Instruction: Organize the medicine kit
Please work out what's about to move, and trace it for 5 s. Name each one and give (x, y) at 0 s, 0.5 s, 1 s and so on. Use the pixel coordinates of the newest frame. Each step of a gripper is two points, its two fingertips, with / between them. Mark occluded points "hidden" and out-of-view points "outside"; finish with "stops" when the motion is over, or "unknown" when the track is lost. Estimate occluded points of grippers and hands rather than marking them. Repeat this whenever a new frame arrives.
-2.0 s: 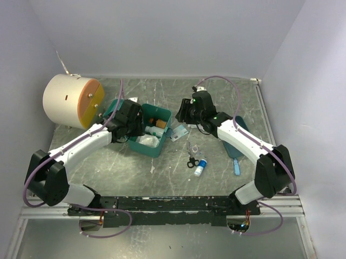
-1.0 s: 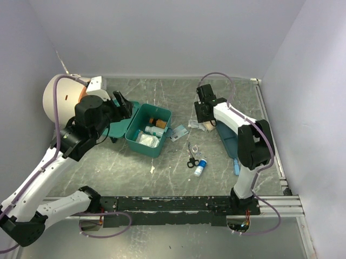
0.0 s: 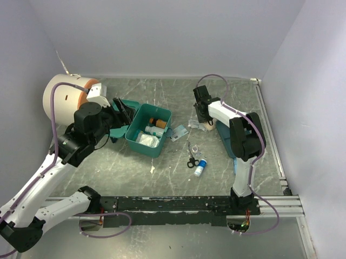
bag of beige gloves: (206, 122) (203, 120) (197, 122) (191, 130) (192, 132) (192, 132) (188, 131) (167, 126) (151, 125) (152, 136) (152, 138)
robot's left gripper: (120, 112)/(134, 110) (127, 116)/(140, 115) (143, 121)/(155, 122) (175, 138)/(186, 143) (183, 139)/(192, 142) (184, 138)/(192, 142) (188, 139)/(189, 140) (169, 128)/(169, 128) (143, 126)/(143, 126) (150, 139)/(150, 139) (151, 143)/(153, 143)
robot's right gripper: (203, 122)/(206, 121) (201, 121)/(202, 121) (196, 118)/(197, 118) (190, 131)/(191, 132) (191, 135)/(191, 136) (190, 135)/(191, 135) (188, 135)/(189, 136) (191, 119)/(199, 124) (190, 124)/(198, 129) (187, 126)/(195, 130) (186, 126)/(194, 130)

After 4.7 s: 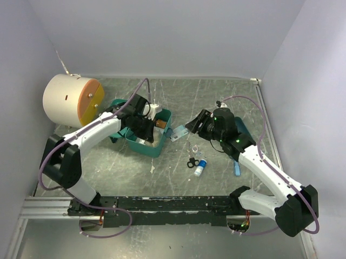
robot's left gripper: (153, 141)/(153, 141) (145, 141)/(152, 144) (141, 136)/(147, 138) (149, 133)/(152, 134) (149, 142)/(154, 143) (146, 134)/(154, 136) (132, 126)/(142, 128) (122, 128)/(134, 130) stops
robot's right gripper: (186, 125)/(194, 129) (187, 126)/(195, 130) (187, 127)/(195, 131) (187, 128)/(195, 132) (187, 130)/(195, 134) (190, 130)/(199, 134) (195, 126)/(205, 130) (189, 121)/(200, 123) (195, 128)/(204, 129) (199, 130)/(209, 131) (201, 130)/(209, 136)

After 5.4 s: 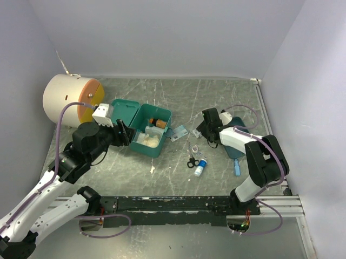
clear bag of white sachets: (200, 131) (200, 131) (198, 128) (193, 126) (176, 132) (167, 136) (158, 126) (154, 131) (153, 136) stops
robot's left gripper: (122, 127)/(135, 129) (122, 127)/(135, 129) (127, 127)/(140, 130) (144, 132)/(156, 134) (164, 139)/(173, 138) (164, 134)/(167, 133) (158, 130)/(158, 130) (153, 129)/(153, 130) (151, 134)/(153, 135) (144, 131)/(149, 133) (146, 126)/(149, 126)
robot's right gripper: (200, 129)/(207, 135) (201, 131)/(205, 134) (202, 133)/(203, 134) (195, 127)/(196, 127) (180, 133)/(180, 133) (169, 137)/(170, 137) (170, 137)/(175, 135) (174, 134)/(180, 134) stops

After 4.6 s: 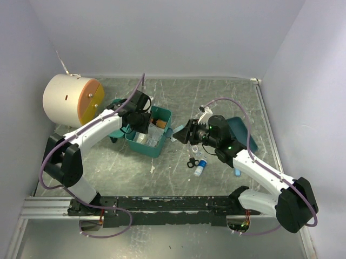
white and blue bandage roll: (201, 167) (201, 167) (201, 167) (201, 167) (201, 167) (201, 167) (200, 168) (201, 168) (199, 160) (185, 140) (177, 129)
robot's left gripper: (142, 131)/(147, 132) (149, 129)/(152, 130) (150, 139)/(156, 140) (147, 133)/(156, 135) (140, 123)/(150, 126) (134, 119)/(145, 123) (137, 121)/(148, 126) (139, 122)/(149, 127) (143, 125)/(155, 130) (161, 131)/(171, 135) (172, 134)/(178, 137)
robot's right gripper: (174, 135)/(179, 135) (173, 136)/(179, 136) (182, 137)/(189, 139) (189, 139)/(198, 142) (197, 139)/(207, 140) (200, 149)/(209, 152) (197, 161)/(206, 164) (200, 163)/(204, 165) (200, 155)/(203, 157) (186, 135)/(188, 136) (175, 125)/(177, 125)

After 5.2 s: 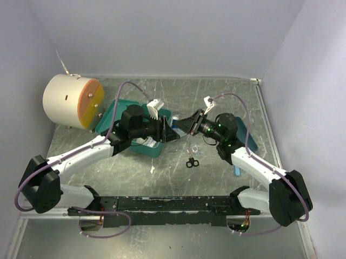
white and blue bandage roll: (173, 125) (172, 126) (169, 126) (157, 116) (147, 114) (143, 120) (142, 123) (143, 124) (143, 124) (143, 124) hidden
robot's left gripper: (174, 135)/(179, 137) (171, 132)/(175, 134) (168, 133)/(170, 134) (148, 121)/(151, 123) (144, 118)/(147, 119) (141, 121)/(144, 123) (138, 126)/(141, 127) (139, 122)/(145, 125) (143, 123)/(144, 124) (142, 120)/(146, 122) (142, 120)/(152, 123)
robot's right gripper: (173, 123)/(175, 122) (173, 123)/(175, 123) (169, 125)/(173, 125) (178, 125)/(186, 124) (182, 130)/(190, 131) (183, 131)/(191, 132) (183, 134)/(190, 135) (182, 134)/(190, 136) (182, 135)/(190, 136) (187, 135)/(196, 137) (190, 132)/(200, 135)

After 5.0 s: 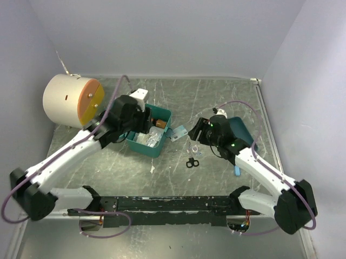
robot's left gripper: (141, 121)/(152, 124) (130, 124)/(142, 129) stops
robot's right gripper: (189, 133)/(199, 136) (183, 133)/(193, 136) (179, 131)/(188, 135) (181, 130)/(189, 133) (182, 128)/(185, 129) (180, 128)/(180, 128) (186, 129)/(187, 129) (180, 130)/(187, 132) (183, 127)/(186, 128) (187, 130)/(188, 130) (184, 126)/(191, 128)

